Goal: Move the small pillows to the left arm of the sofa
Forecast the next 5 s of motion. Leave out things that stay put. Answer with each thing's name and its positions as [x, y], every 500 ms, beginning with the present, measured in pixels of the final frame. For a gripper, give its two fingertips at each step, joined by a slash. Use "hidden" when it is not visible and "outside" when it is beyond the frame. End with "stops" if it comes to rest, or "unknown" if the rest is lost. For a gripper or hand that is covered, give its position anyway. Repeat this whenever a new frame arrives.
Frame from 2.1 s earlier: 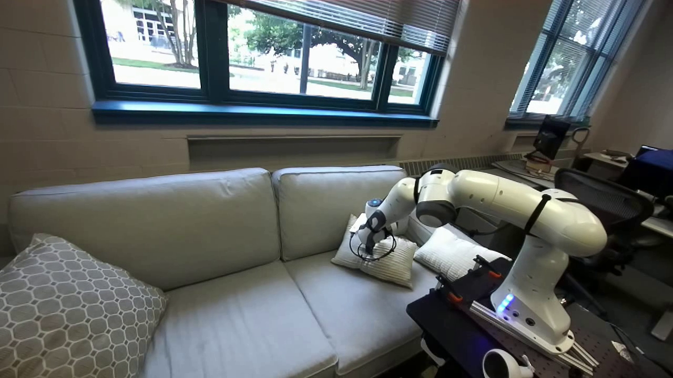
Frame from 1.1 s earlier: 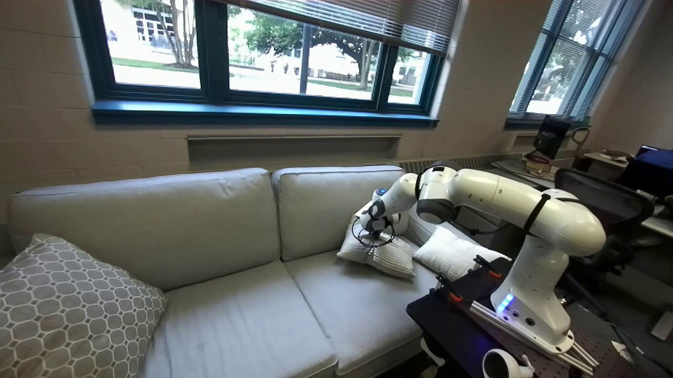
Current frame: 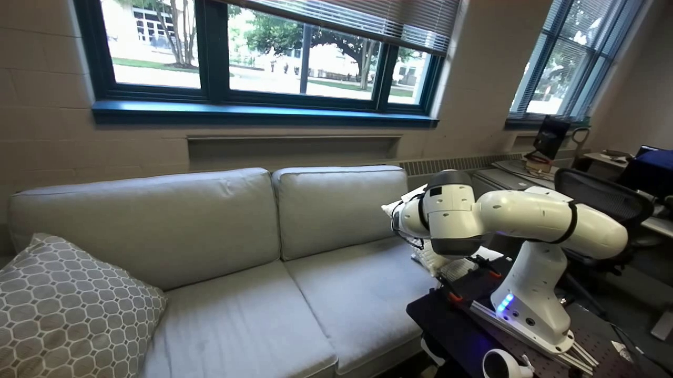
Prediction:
small white ribbed pillow: [426, 225] [461, 229] [485, 228] [476, 230] [467, 233] [463, 233] [459, 233] [456, 234] [455, 233] stops
gripper: [428, 215]/[429, 214] [460, 205]/[461, 205] [486, 208]/[487, 208] [478, 207]/[479, 206] [458, 209]/[459, 208] [463, 209]/[463, 208] [448, 215]/[449, 214] [436, 218]/[437, 217] [438, 217]/[439, 216] [435, 222]/[436, 221] [433, 224]/[434, 223]

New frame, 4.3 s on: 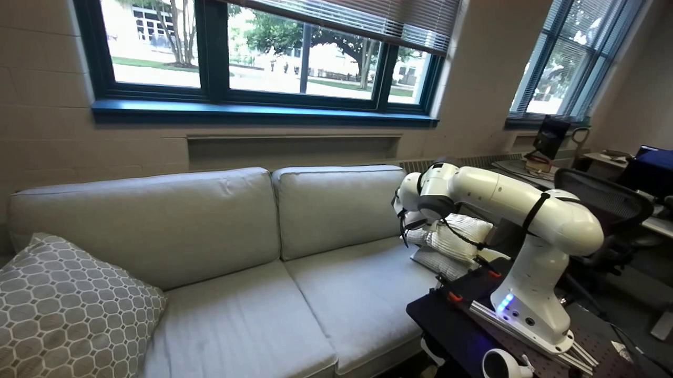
small white ribbed pillow: [453, 233] [450, 234] [448, 234] [439, 238] [415, 259] [407, 270] [404, 271] [407, 270] [408, 270] [409, 270] [414, 269]
gripper: [437, 220]/[437, 220] [434, 223]/[435, 222] [428, 225]/[434, 222] [415, 225]/[429, 217] [381, 216]/[394, 208] [345, 209]/[356, 200] [331, 238]/[336, 228] [348, 260]/[351, 250] [361, 266]/[368, 256] [370, 267]/[376, 258] [386, 256]/[388, 252]

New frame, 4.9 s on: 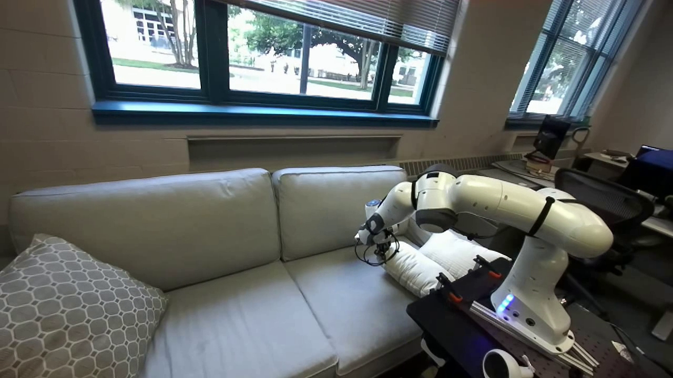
small white ribbed pillow: [414, 269] [410, 267] [406, 264] [396, 257] [385, 247] [401, 247] [414, 248] [404, 247] [390, 245] stops
gripper: [384, 257]/[387, 253] [394, 243]/[395, 242] [385, 239]/[386, 238] [360, 230]/[360, 229] [370, 216]/[371, 216] [407, 217]/[408, 217] [430, 221]/[430, 221] [429, 222]/[434, 218] [428, 218]/[437, 209] [397, 200]/[404, 191] [367, 207]/[374, 200]

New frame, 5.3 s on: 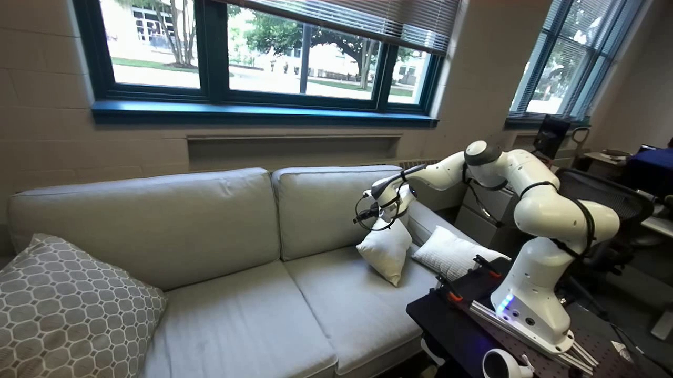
gripper: [354, 223]/[364, 220] [343, 240]/[356, 240] [348, 241]/[362, 243] [346, 245]/[361, 247] [348, 247]/[363, 245] [358, 238]/[374, 238] [367, 239]/[383, 243] [372, 246]/[387, 251] [369, 247]/[381, 250] [363, 245]/[372, 248] [368, 248]/[369, 248]

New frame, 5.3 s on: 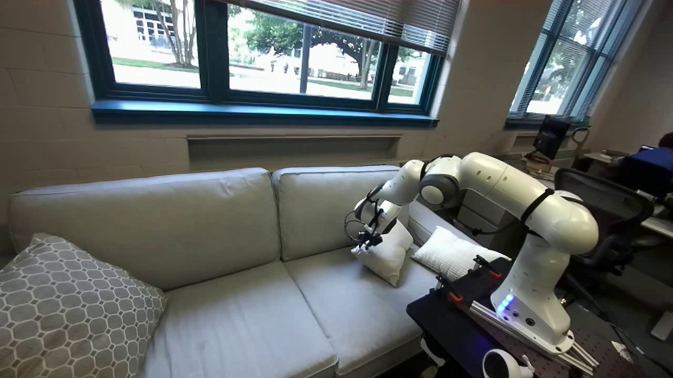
small white ribbed pillow: [385, 250] [386, 250] [390, 251] [392, 249] [394, 246] [400, 243] [414, 241] [428, 238] [430, 235] [416, 243] [415, 244]
gripper: [360, 246]/[366, 247] [356, 246]/[370, 247] [375, 252]/[390, 252] [388, 253]/[400, 252] [394, 245]/[397, 244] [401, 241]/[401, 241] [424, 249]/[424, 249] [447, 250]/[447, 250] [456, 245]/[458, 245] [478, 235]/[487, 234] [479, 236]/[495, 232]

